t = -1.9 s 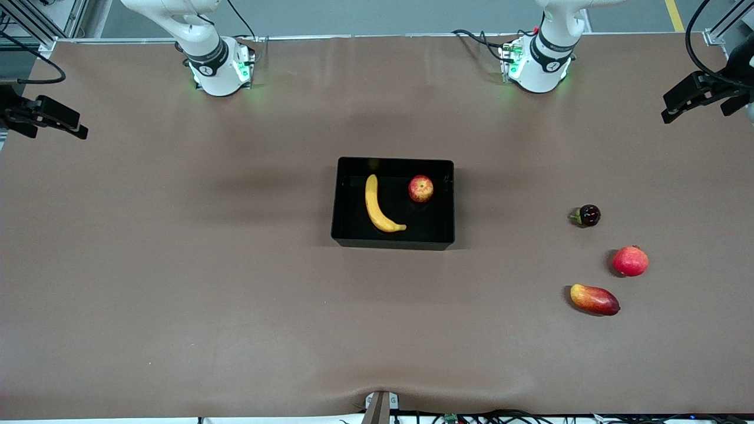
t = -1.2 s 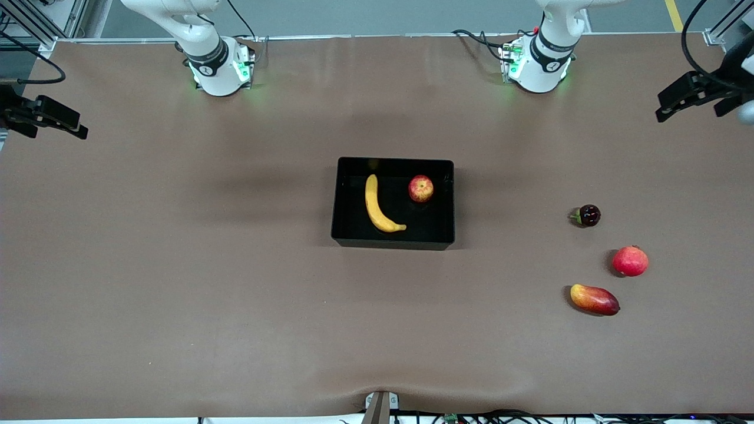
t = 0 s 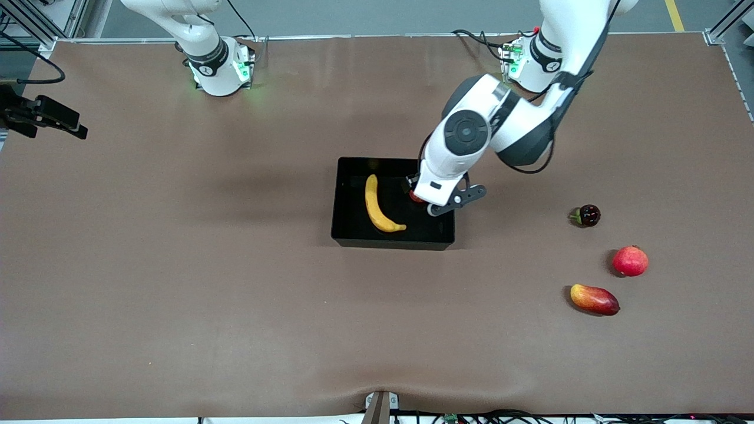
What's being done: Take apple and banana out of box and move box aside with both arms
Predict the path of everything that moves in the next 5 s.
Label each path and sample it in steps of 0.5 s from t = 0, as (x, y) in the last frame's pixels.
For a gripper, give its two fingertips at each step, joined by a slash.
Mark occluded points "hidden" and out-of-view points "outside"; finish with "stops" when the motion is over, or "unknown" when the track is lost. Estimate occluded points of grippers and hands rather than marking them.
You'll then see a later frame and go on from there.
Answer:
red-yellow apple: (421, 188) hidden (421, 188) (421, 188) (432, 191) (487, 208) (513, 220) (539, 231) (563, 242) (585, 251) (590, 253)
robot's left gripper: (413, 187)/(445, 174) (404, 190)/(433, 178) (405, 194)/(432, 181) (405, 192)/(425, 182) (409, 190)/(432, 179) (486, 210)/(512, 196) (538, 227)/(560, 212) (545, 233)/(564, 220) (547, 245)/(565, 233) (575, 253)/(595, 241) (573, 256)/(598, 241)

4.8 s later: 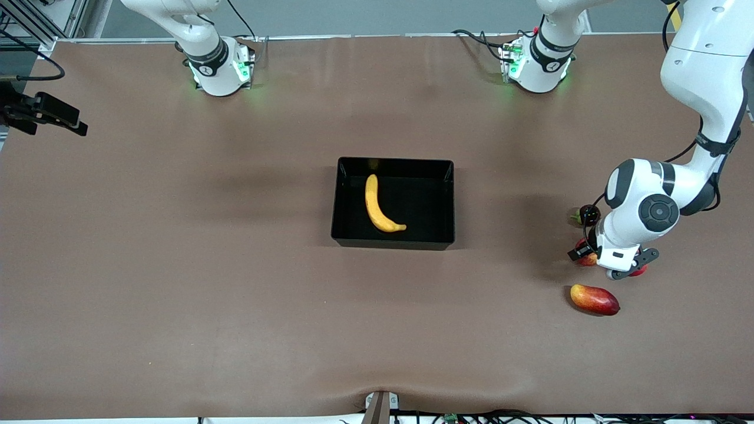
yellow banana: (378, 207) (378, 207) (378, 207) (378, 207) (378, 207) (378, 207) (378, 207) (376, 209) (384, 211) (439, 222) (508, 236)
robot's left gripper: (575, 254)/(595, 242) (574, 259)/(602, 244) (505, 232)/(538, 221) (412, 207)/(446, 198) (363, 199)/(394, 190) (361, 207)/(389, 198) (358, 209)/(385, 201) (359, 211)/(371, 208) (361, 214)/(374, 210) (406, 218)/(419, 212) (508, 249)/(522, 242)
robot's right gripper: (37, 130)/(84, 131) (37, 130)/(84, 131) (37, 130)/(84, 131) (37, 130)/(84, 131) (33, 131)/(80, 132) (46, 152)/(91, 154) (55, 164)/(99, 166) (109, 176)/(147, 178) (177, 190)/(213, 192) (265, 197)/(297, 196) (308, 199)/(340, 199)

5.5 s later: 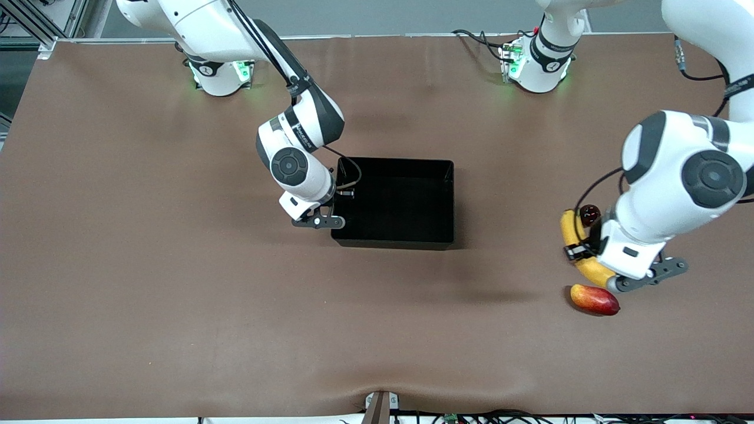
yellow banana: (583, 252) (598, 251) (582, 261) (557, 261) (547, 252) stops
black box: (394, 203) (391, 203) (383, 206) (335, 228) (260, 228) (227, 226) (194, 223) (166, 221) stops
robot's left gripper: (573, 259)/(587, 254) (587, 256)/(601, 253) (570, 264)/(583, 263) (542, 261)/(555, 262) (535, 248)/(547, 249) (530, 248)/(544, 249) (553, 256)/(590, 257) (623, 222)/(675, 216) (648, 170)/(703, 160) (650, 131)/(703, 121) (646, 125)/(699, 116)
robot's right gripper: (325, 200)/(348, 201) (335, 203)/(336, 203) (323, 203)/(325, 203) (275, 218)/(277, 219) (202, 223)/(204, 223) (131, 217)/(132, 217) (111, 211)/(112, 211) (109, 214)/(118, 214) (67, 224)/(94, 218) (30, 222)/(65, 210) outside/(39, 177)

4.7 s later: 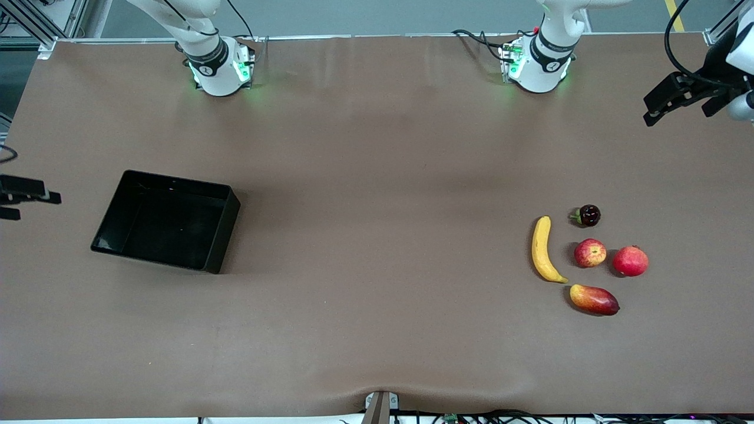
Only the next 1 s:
robot's right gripper: (21, 215)/(59, 200) outside/(38, 155) (1, 126)/(49, 114)

